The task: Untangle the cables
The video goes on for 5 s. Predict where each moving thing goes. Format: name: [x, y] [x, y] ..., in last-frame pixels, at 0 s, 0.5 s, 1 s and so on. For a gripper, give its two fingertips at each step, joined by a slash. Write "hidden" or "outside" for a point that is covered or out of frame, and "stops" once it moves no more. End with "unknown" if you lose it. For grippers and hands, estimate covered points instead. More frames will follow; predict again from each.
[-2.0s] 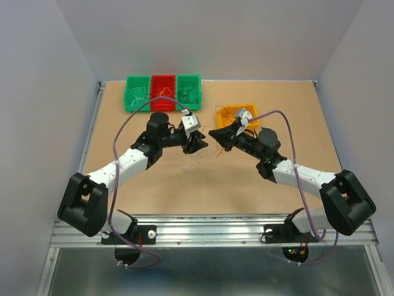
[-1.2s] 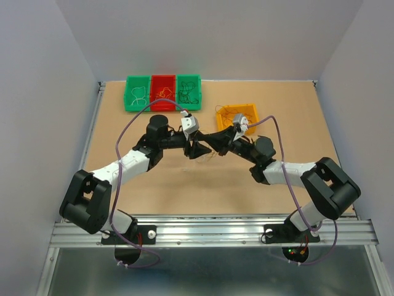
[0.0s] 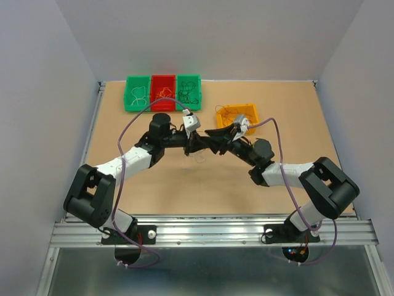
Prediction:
yellow cable: [204, 146] [180, 109] [165, 96] stops
robot's left gripper: [209, 145]/[209, 145] [183, 103]/[183, 103] [168, 83]/[168, 83] [162, 85]/[172, 88] [154, 79]/[167, 83] [123, 106]/[138, 113] [126, 122]/[142, 129] [129, 118]/[144, 125] [137, 125]/[141, 127] [144, 126]/[144, 126] [153, 115]/[153, 115]
robot's right gripper: [200, 136]/[205, 130] [211, 136]/[220, 128] [217, 135]/[227, 128] [217, 136]/[227, 129] [217, 136]/[227, 130] [216, 136]/[230, 127] [217, 137]/[233, 126] [218, 136]/[234, 125] [218, 136]/[234, 125] [218, 136]/[234, 125] [214, 136]/[229, 125]

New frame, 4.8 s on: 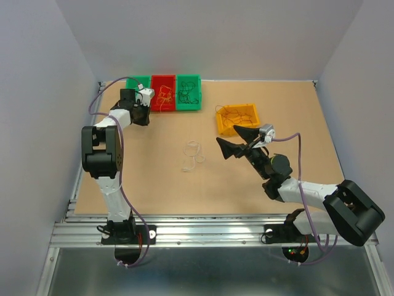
robot's left gripper: [149, 122]/[149, 122] [154, 97]/[154, 97] [160, 90]/[160, 90] [135, 84]/[151, 88] [132, 110]/[148, 118] [134, 117]/[148, 124] [135, 112]/[147, 118] [142, 117]/[142, 117] [141, 116]/[141, 116] [155, 91]/[155, 91] [165, 101]/[165, 101]

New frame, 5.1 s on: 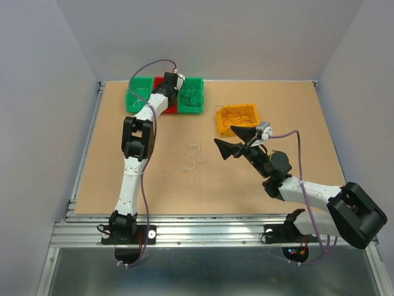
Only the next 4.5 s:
white cable: [193, 155] [193, 155] [193, 155] [193, 155] [192, 156] [179, 149] [149, 110] [140, 97] stops
robot's left gripper: [165, 102]/[165, 102] [160, 93]/[170, 98] [161, 109]/[177, 119] [184, 142]/[196, 155] [188, 146]/[198, 156] [187, 145]/[187, 145] [134, 81]/[134, 81] [145, 86]/[145, 86] [131, 82]/[143, 86] [121, 108]/[141, 114]
robot's right gripper: [215, 137]/[230, 126] [214, 138]/[230, 126] [219, 134]/[236, 125] [229, 133]/[247, 126] [229, 135]/[247, 128] [229, 135]/[247, 128] [227, 136]/[246, 129] [226, 137]/[244, 131] [224, 137]/[242, 130] [233, 134]/[252, 126]

